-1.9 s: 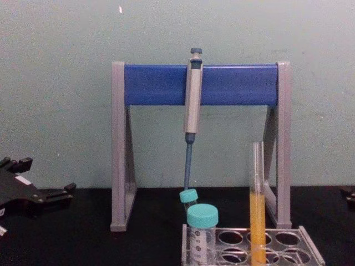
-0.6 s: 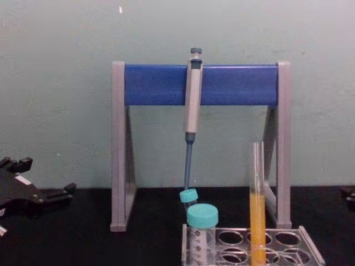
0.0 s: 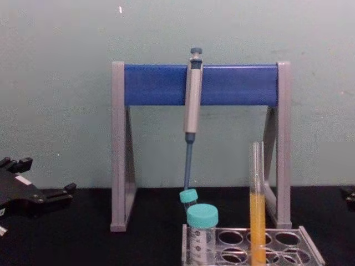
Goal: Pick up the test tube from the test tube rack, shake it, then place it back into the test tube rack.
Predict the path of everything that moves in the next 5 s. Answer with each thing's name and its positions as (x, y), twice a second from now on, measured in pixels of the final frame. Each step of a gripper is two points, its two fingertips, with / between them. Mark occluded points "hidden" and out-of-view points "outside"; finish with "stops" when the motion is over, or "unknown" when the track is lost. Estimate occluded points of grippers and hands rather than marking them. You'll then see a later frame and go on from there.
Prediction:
robot's right gripper: (346, 191)/outside (346, 191)/outside (346, 191)/outside (347, 191)/outside (341, 196)/outside (311, 205)/(349, 187) (268, 214)/(304, 199) (241, 205)/(277, 193) (232, 200)/(267, 190) (230, 199)/(266, 189) (236, 197)/(259, 190)

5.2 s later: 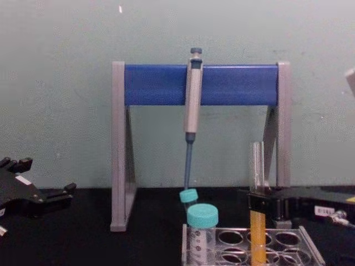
glass test tube with orange liquid: (258, 209) (262, 208) (263, 203) (263, 191) (266, 171) (280, 162) (294, 154) (288, 161) (255, 150) (268, 139) (282, 144)
robot's right gripper: (240, 196)/(257, 191) (245, 195)/(254, 192) (245, 188)/(254, 185) (245, 178)/(254, 173) (248, 156)/(258, 152) (253, 128)/(262, 124) (272, 123)/(281, 119) (266, 151)/(275, 146) (233, 130)/(243, 127) (252, 124)/(262, 121) (257, 127)/(267, 124)

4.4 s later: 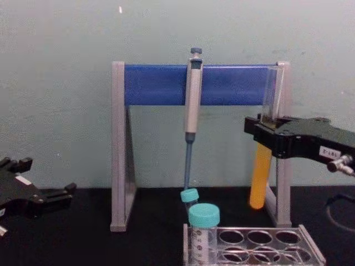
glass test tube with orange liquid: (266, 138) (279, 143) (292, 148) (306, 152) (262, 157) (263, 137) (282, 141) (294, 144) (273, 141) (253, 138) (266, 135)
robot's right gripper: (250, 123)/(260, 120) (257, 127)/(267, 124) (267, 126)/(277, 123) (286, 138)/(296, 133) (243, 141)/(252, 137) (247, 122)/(257, 119) (257, 123)/(267, 120) (286, 135)/(296, 130) (257, 152)/(267, 147) (225, 124)/(235, 121) (251, 120)/(262, 118)

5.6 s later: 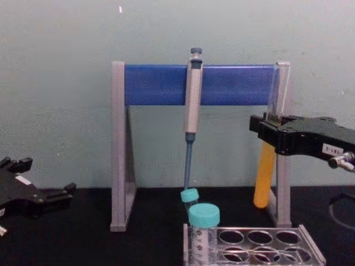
glass test tube with orange liquid: (271, 137) (270, 138) (270, 142) (270, 151) (270, 163) (268, 174) (266, 187) (265, 200) (263, 207) stops
robot's right gripper: (255, 122)/(265, 119) (254, 123)/(264, 120) (252, 125)/(262, 122) (255, 137)/(265, 133) (253, 148)/(262, 144) (252, 156)/(261, 152) (246, 177)/(255, 172) (247, 185)/(256, 181) (246, 194)/(255, 190) (244, 197)/(254, 193) (243, 197)/(255, 192)

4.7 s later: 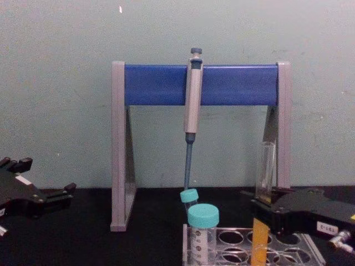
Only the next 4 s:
robot's right gripper: (245, 197)/(254, 193) (238, 199)/(257, 189) (230, 203)/(266, 186) (233, 201)/(270, 183) (288, 203)/(326, 185) (332, 216)/outside (326, 247)/outside (326, 245)/outside (326, 244)/outside

